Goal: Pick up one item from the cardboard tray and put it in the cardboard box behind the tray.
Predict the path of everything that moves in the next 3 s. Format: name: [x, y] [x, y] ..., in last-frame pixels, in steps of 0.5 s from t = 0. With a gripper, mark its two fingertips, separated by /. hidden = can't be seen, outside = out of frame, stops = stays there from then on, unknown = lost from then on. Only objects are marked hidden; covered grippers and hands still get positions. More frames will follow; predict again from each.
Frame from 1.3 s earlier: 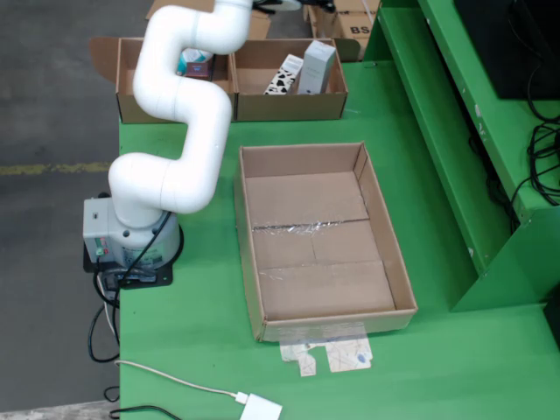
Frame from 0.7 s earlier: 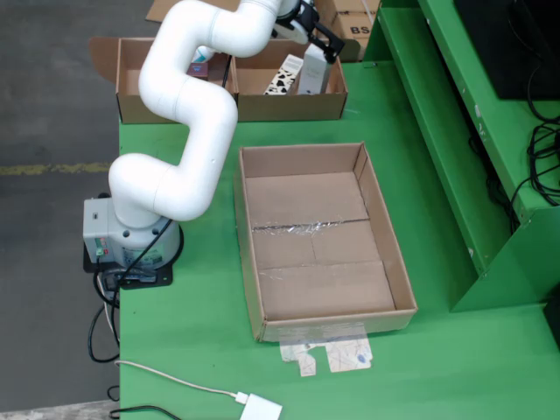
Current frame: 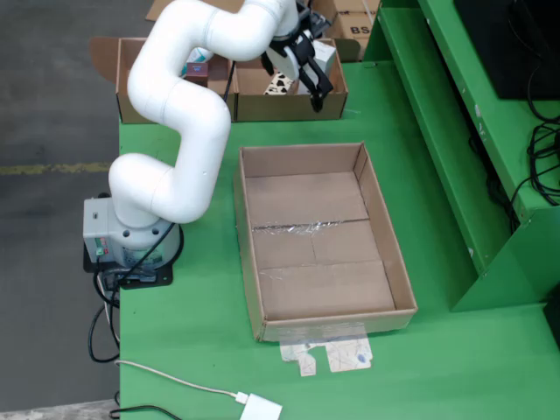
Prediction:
black two-finger gripper: [317, 109]/[269, 71] [311, 144]/[260, 101] [327, 142]/[275, 101] [338, 164]/[284, 123] [325, 223]/[275, 177] [294, 274]/[251, 226] [276, 301]/[235, 252]

